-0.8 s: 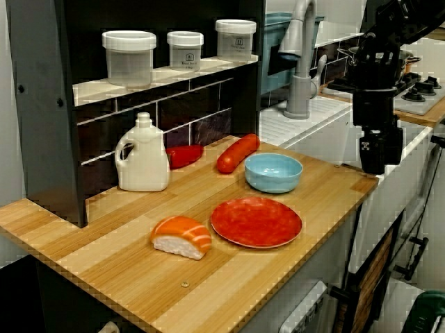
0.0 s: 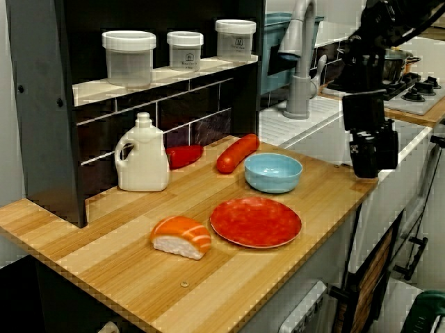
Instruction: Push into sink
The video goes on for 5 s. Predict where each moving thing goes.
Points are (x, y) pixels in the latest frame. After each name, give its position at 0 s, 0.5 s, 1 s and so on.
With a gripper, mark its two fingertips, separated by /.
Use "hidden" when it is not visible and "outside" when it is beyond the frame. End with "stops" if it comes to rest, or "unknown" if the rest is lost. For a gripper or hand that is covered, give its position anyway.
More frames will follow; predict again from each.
light blue bowl: (273, 173) (273, 173) (273, 173) (274, 172) (274, 172) (275, 170) (277, 167) (277, 167) (280, 165) (283, 163) (289, 159)
black robot gripper: (366, 176)/(388, 167) (326, 156)/(349, 146) (285, 135)/(311, 126) (277, 154)/(300, 143) (268, 173)/(289, 160) (262, 180)/(282, 168) (260, 181)/(280, 168) (262, 182)/(283, 168) (266, 181)/(287, 166) (271, 179)/(292, 163) (278, 176)/(299, 159)

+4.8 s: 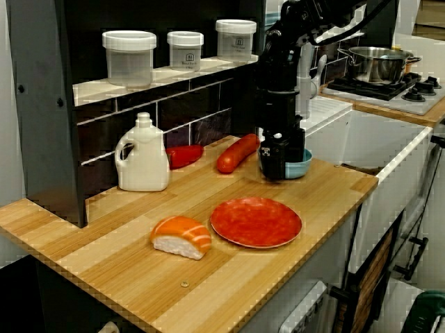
light blue bowl: (285, 162) (295, 156) (302, 153) hidden hidden hidden hidden hidden hidden hidden hidden
black robot gripper: (274, 178)/(295, 162) (285, 174)/(306, 156) (297, 169)/(318, 152) (311, 165)/(330, 151) (320, 162)/(339, 151) (323, 161)/(342, 151) stops

